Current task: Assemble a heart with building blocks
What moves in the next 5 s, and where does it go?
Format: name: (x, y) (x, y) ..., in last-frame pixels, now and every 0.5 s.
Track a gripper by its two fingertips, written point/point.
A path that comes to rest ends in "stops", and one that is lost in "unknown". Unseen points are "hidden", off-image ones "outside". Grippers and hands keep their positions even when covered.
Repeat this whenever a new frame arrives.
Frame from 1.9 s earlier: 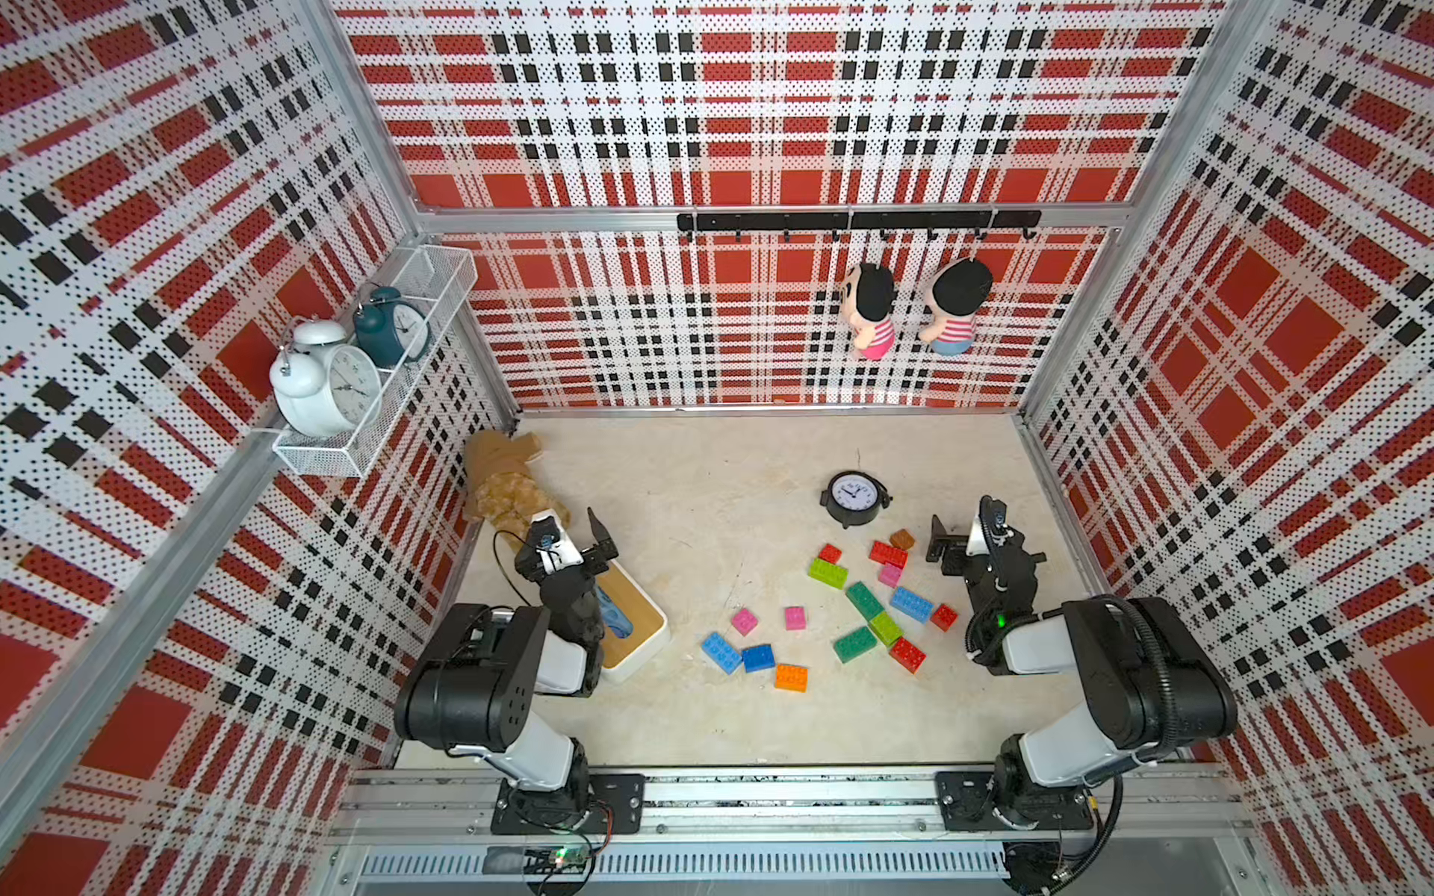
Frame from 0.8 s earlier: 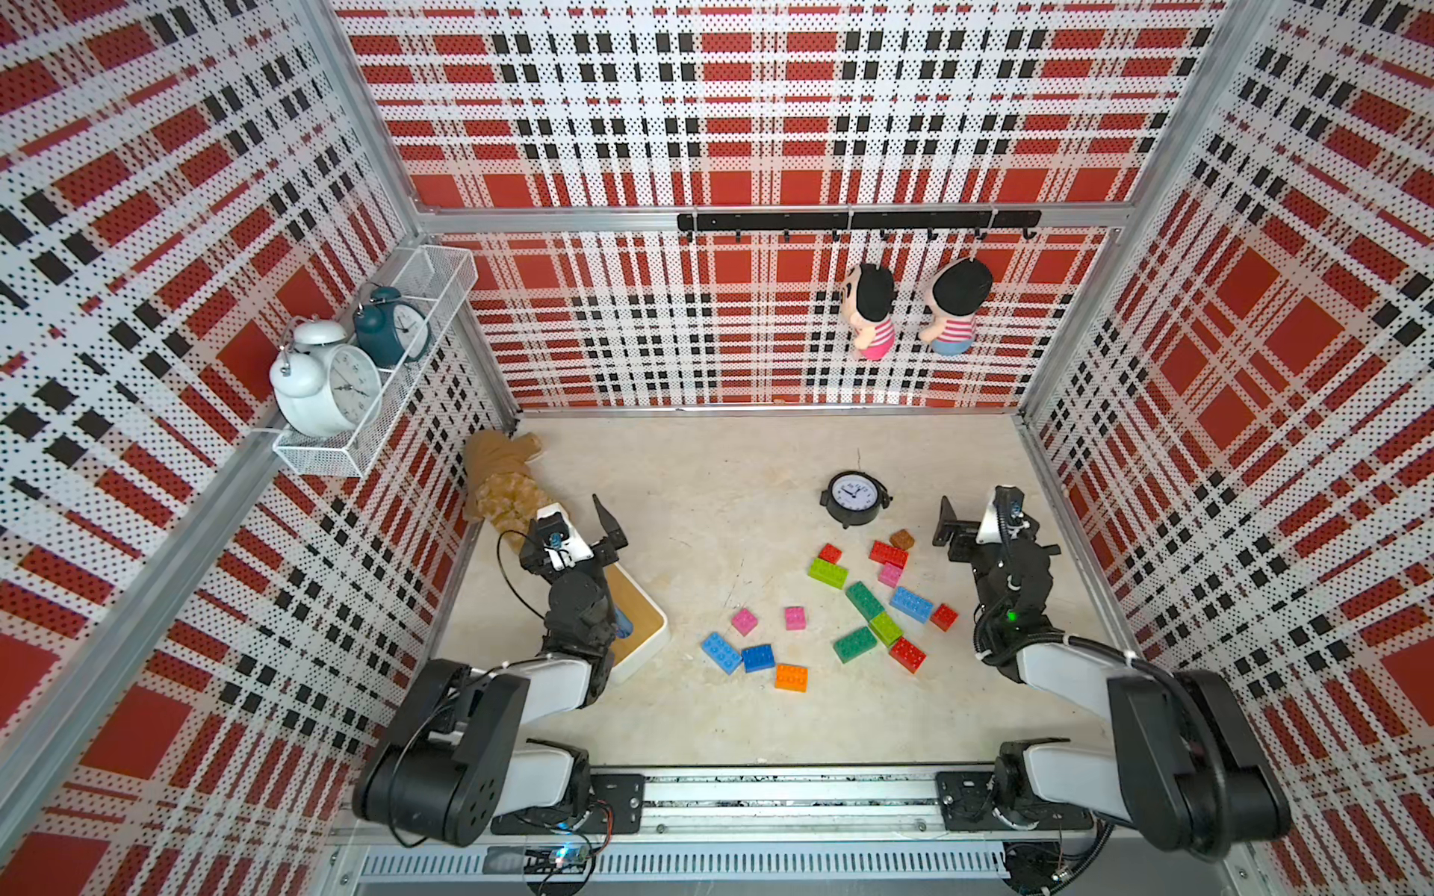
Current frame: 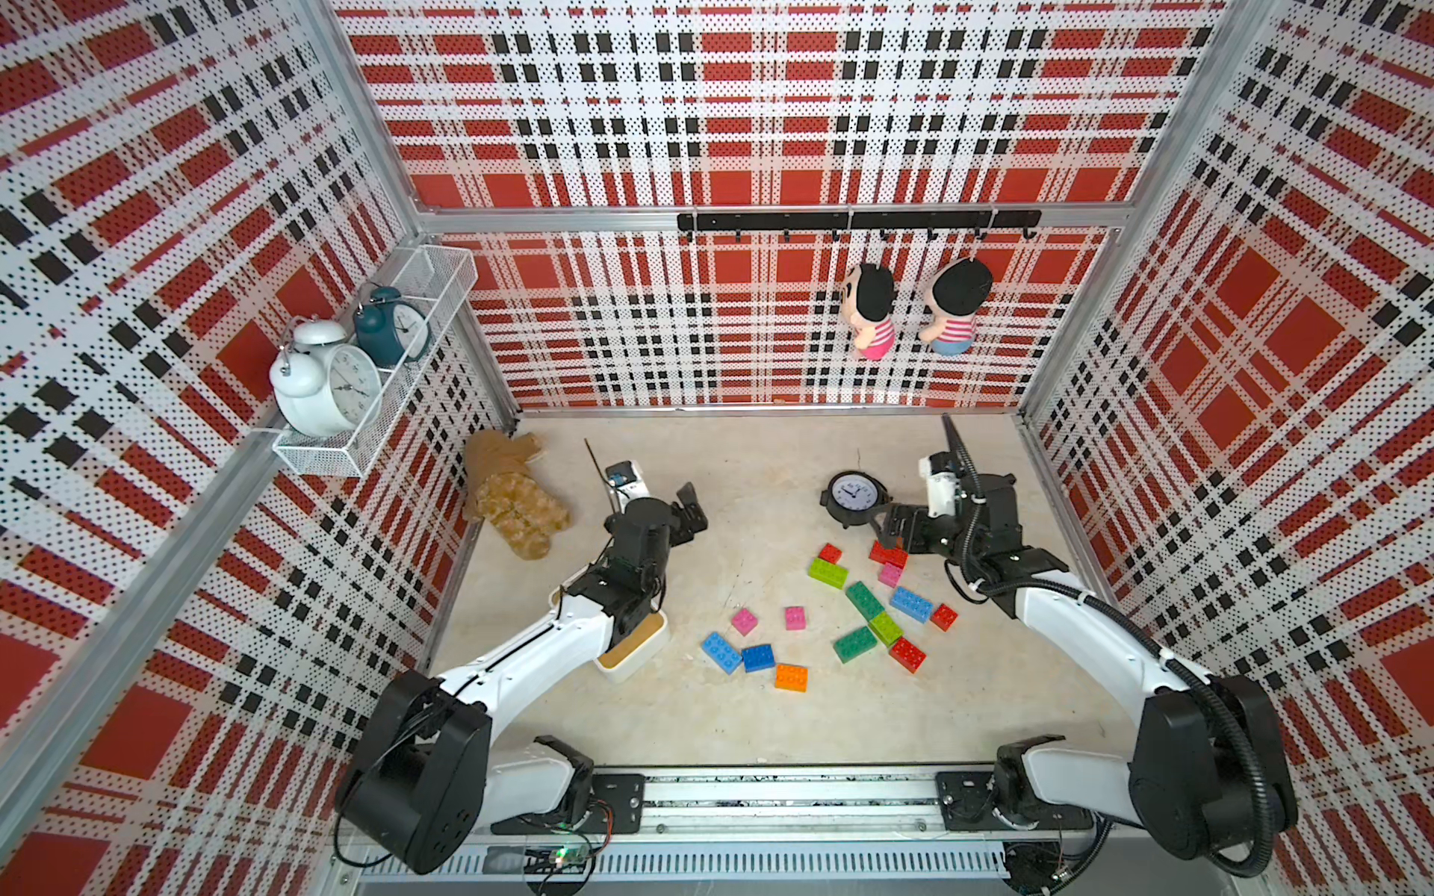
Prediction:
robot's left gripper: (640, 506)/(691, 488) (696, 521)/(746, 512) (712, 525)/(761, 519) (731, 528)/(777, 529) (749, 541)/(792, 547) (746, 537)/(789, 542) (738, 535)/(781, 538) (720, 539)/(764, 540) (692, 563)/(734, 559) stops
robot's right gripper: (866, 515)/(910, 515) (847, 595)/(882, 588) (852, 602)/(880, 591) (853, 608)/(878, 596) (853, 608)/(873, 598) (857, 599)/(872, 591) (853, 598)/(868, 590) (842, 609)/(855, 600) (806, 603)/(817, 590) (797, 616)/(806, 602) (786, 598)/(801, 588)

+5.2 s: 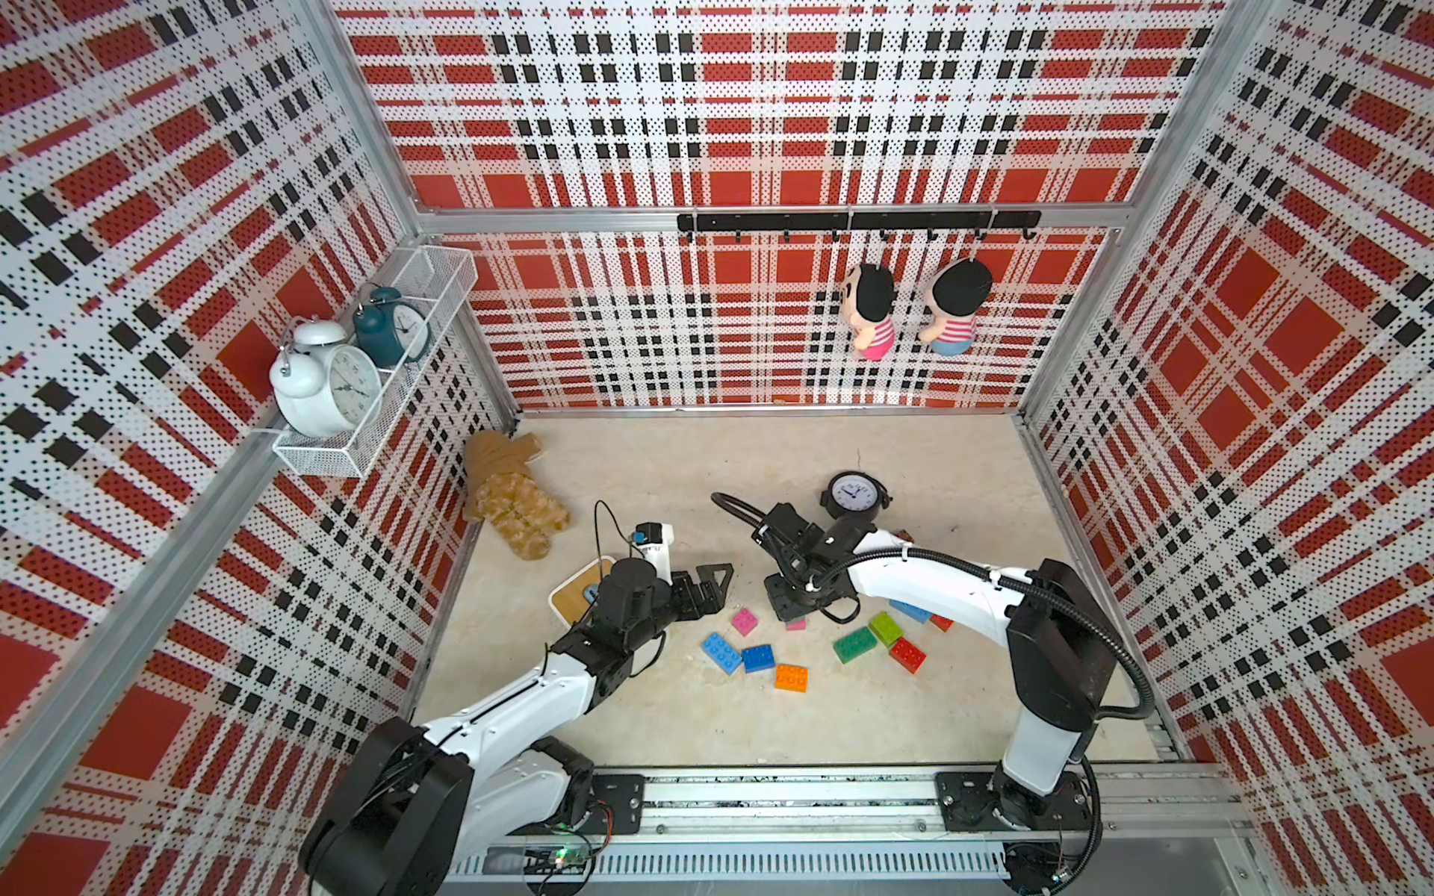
dark green rectangular brick: hidden (795, 616) (798, 620) (800, 620) (801, 620) (800, 620) (800, 618) hidden (784, 582) stops
robot's left gripper: (690, 575)/(732, 570) (707, 593)/(748, 593) (707, 594)/(748, 594) (704, 592)/(746, 591) (701, 586)/(742, 585) (702, 580)/(744, 579) (695, 576)/(738, 574) (663, 562)/(706, 554) (661, 557)/(705, 549) (746, 571)/(791, 579) (769, 578)/(814, 589)
robot's right gripper: (781, 604)/(798, 598) (785, 607)/(802, 606) (790, 615)/(807, 614) (792, 616)/(809, 613) (795, 617)/(811, 611) (792, 614)/(809, 611) (791, 613)/(807, 607) (777, 592)/(786, 579) (771, 577)/(793, 555) (871, 612)/(895, 604) (876, 625)/(900, 618)

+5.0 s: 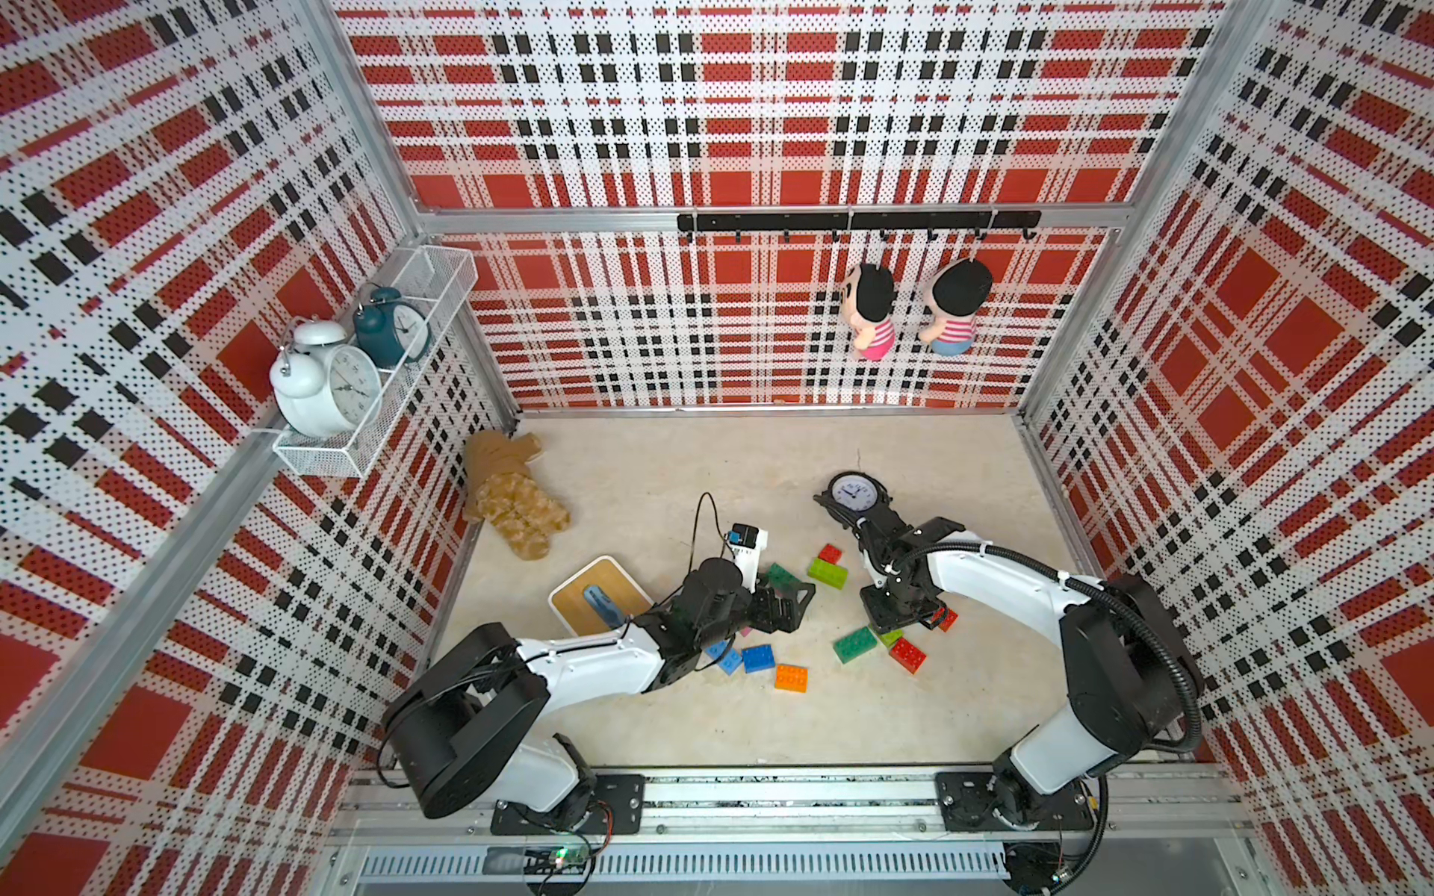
lime green rectangular brick: (885, 627) (885, 627) (885, 627) (885, 627) (885, 627) (885, 627) (878, 614) (862, 598) (858, 598) hidden hidden
robot's left gripper: (769, 578)/(814, 589) (767, 577)/(812, 587) (765, 576)/(811, 586) (765, 574)/(810, 585) (765, 574)/(810, 584) (764, 574)/(810, 584) (743, 554)/(781, 553) (755, 558)/(795, 562) (763, 569)/(807, 580) stops
robot's right gripper: (876, 625)/(900, 618) (874, 628)/(898, 618) (871, 623)/(893, 615) (872, 623)/(892, 616) (873, 625)/(892, 617) (874, 626)/(892, 619) (875, 593)/(881, 590) (861, 587)/(879, 577) (851, 608)/(877, 588) stops

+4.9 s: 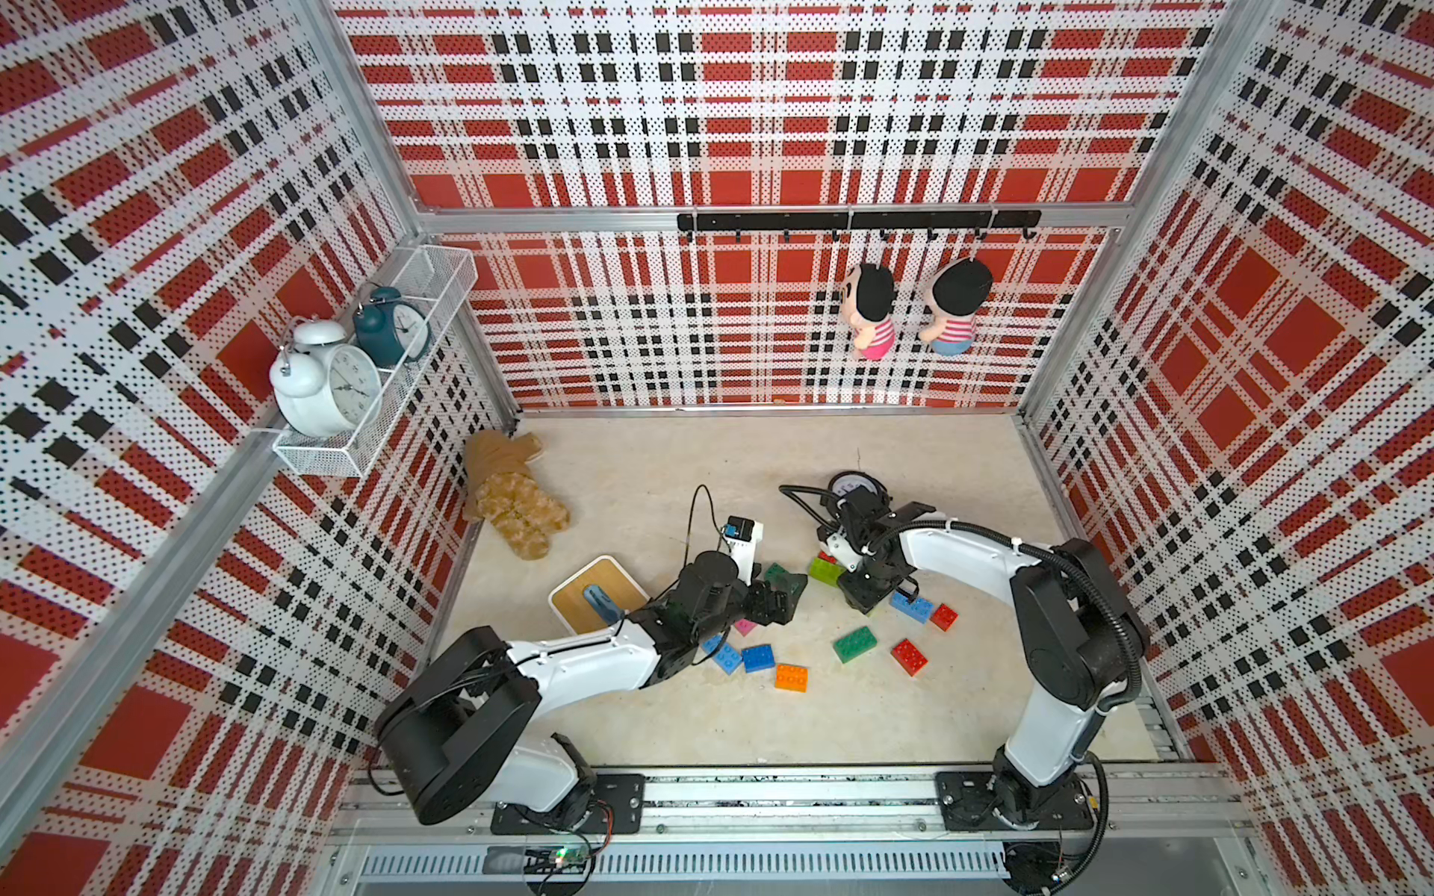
robot's left gripper: (761, 568)/(806, 580) (761, 567)/(805, 579) (744, 562)/(783, 564) (755, 582)/(784, 580) (750, 567)/(773, 562) stops
robot's right gripper: (852, 603)/(869, 589) (853, 601)/(867, 589) (849, 585)/(862, 575) (816, 571)/(828, 560) (802, 573)/(813, 561) (794, 578)/(804, 566) (789, 582)/(799, 570) stops

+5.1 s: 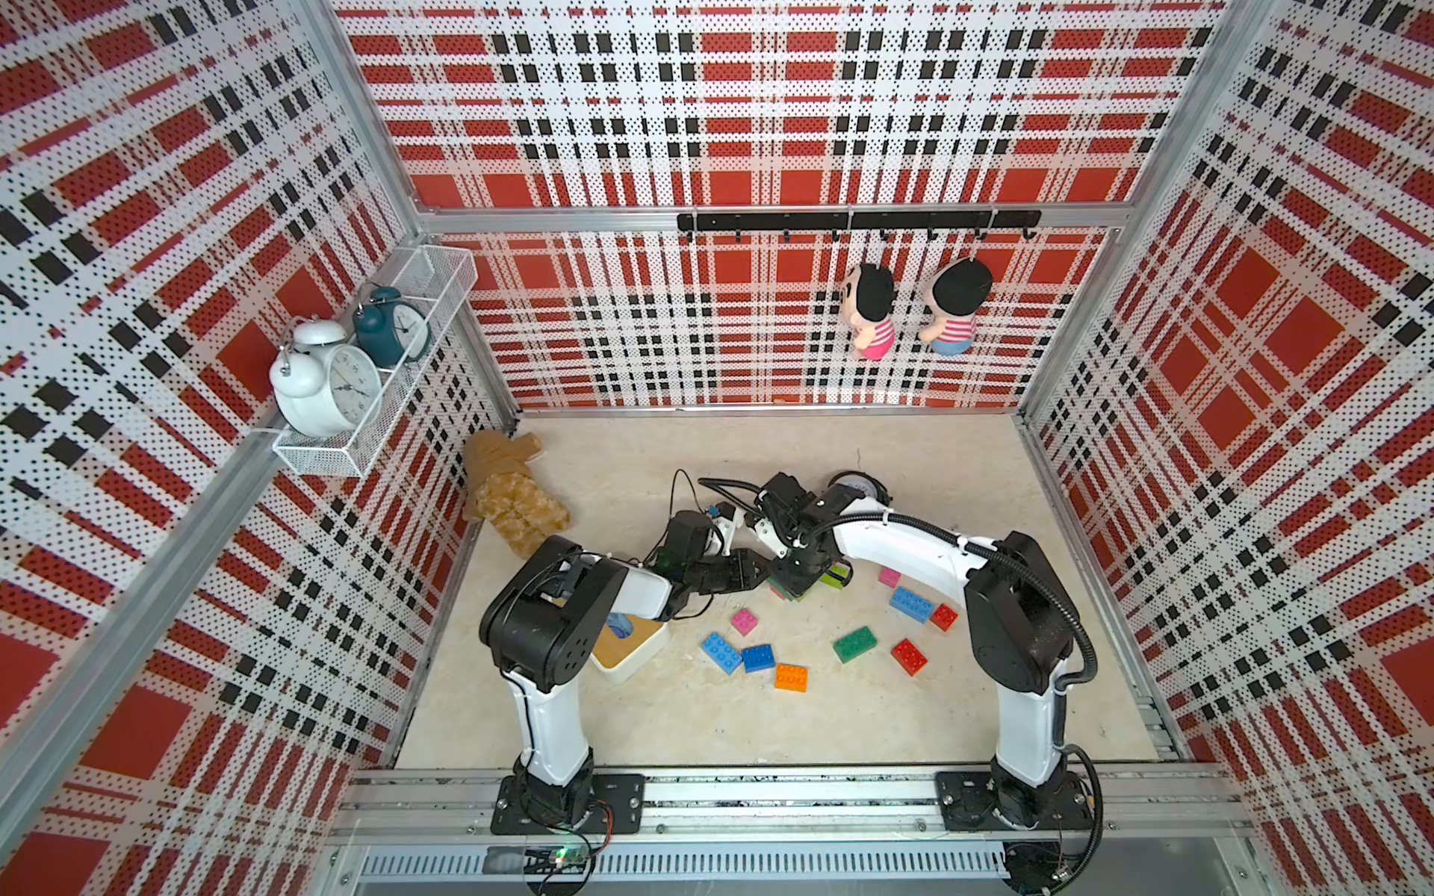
dark green rectangular brick: hidden hidden (780, 580) (780, 580) (791, 582) (810, 584) (831, 591) (831, 589) (830, 588) (824, 583) (816, 576)
small pink square brick: hidden hidden hidden (786, 587) (792, 588) (802, 591) (823, 596) (825, 596) hidden hidden (804, 582)
lime green rectangular brick: hidden hidden (782, 576) (782, 573) (798, 579) (826, 591) (848, 597) (849, 596) (845, 596) (837, 591) (829, 582)
robot's left gripper: (765, 570)/(774, 568) (765, 569)/(774, 568) (760, 574)/(770, 572) (757, 576)/(771, 572) (765, 571)/(779, 568) (771, 567)/(785, 564) (773, 569)/(790, 567) (809, 568)/(838, 573) (811, 577)/(834, 581) (804, 572)/(819, 573) (789, 570)/(806, 569)
robot's right gripper: (787, 589)/(798, 577) (786, 587)/(798, 576) (784, 594)/(803, 576) (801, 574)/(822, 559) (811, 564)/(833, 553) (820, 572)/(838, 564) (827, 574)/(843, 567) (871, 566)/(892, 567) (860, 585)/(879, 586) stops

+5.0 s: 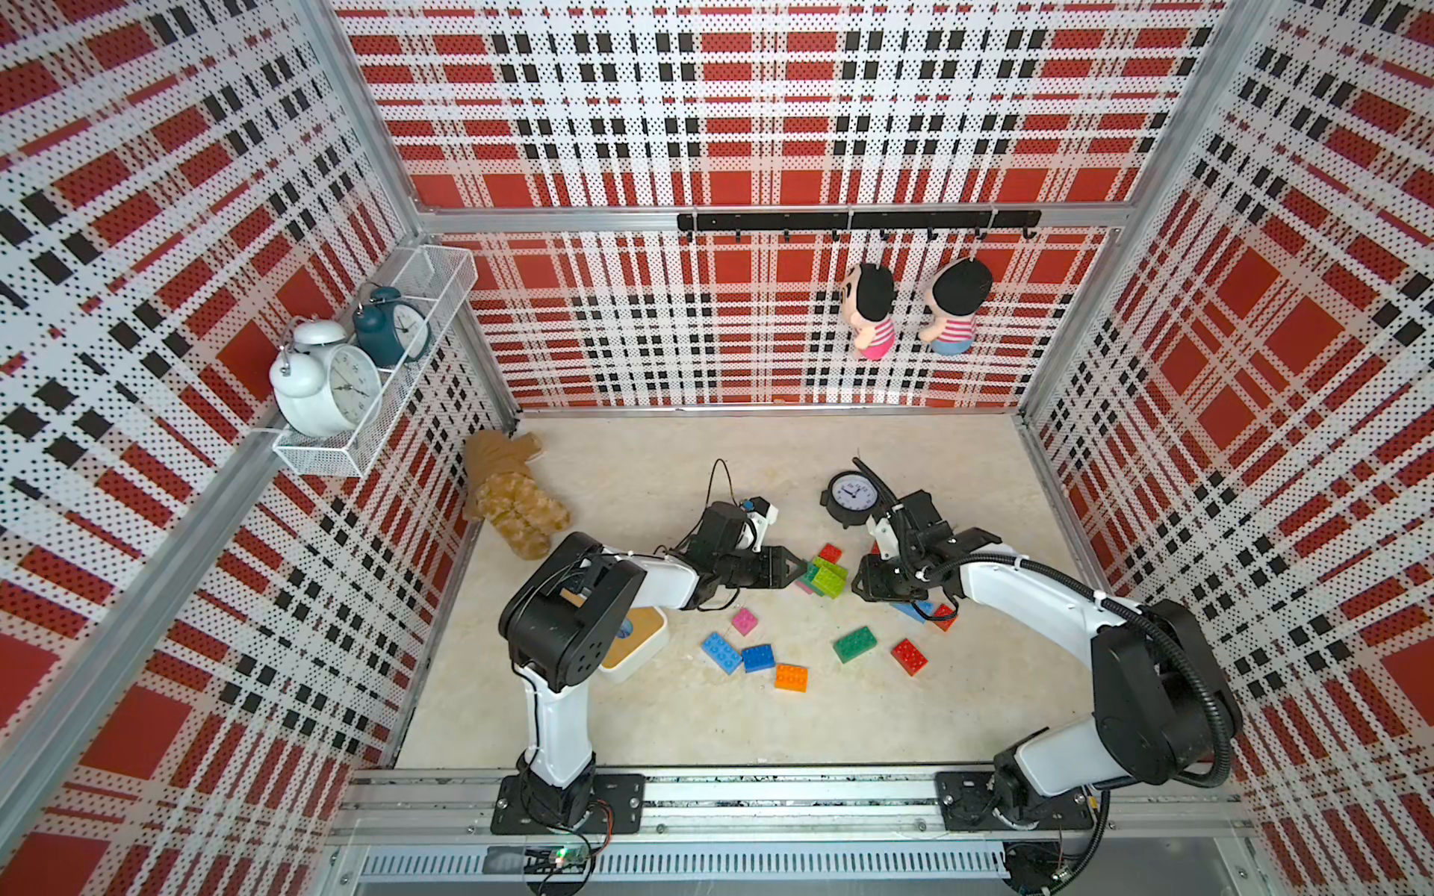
robot's left gripper: (789, 570)/(806, 569) (784, 565)/(803, 564) (785, 564)/(801, 563) (809, 569)/(837, 576) (815, 575)/(841, 582) (814, 572)/(829, 575) (795, 571)/(808, 571) (787, 568)/(807, 567) (763, 534)/(798, 540) (797, 567)/(836, 583) (796, 561)/(834, 577)
robot's right gripper: (854, 587)/(872, 588) (861, 584)/(879, 585) (866, 586)/(884, 586) (864, 583)/(884, 583) (864, 588)/(883, 589) (861, 587)/(879, 588) (856, 590)/(874, 591) (855, 587)/(873, 589) (886, 622)/(914, 623) (884, 646)/(920, 649) (881, 667)/(913, 667)

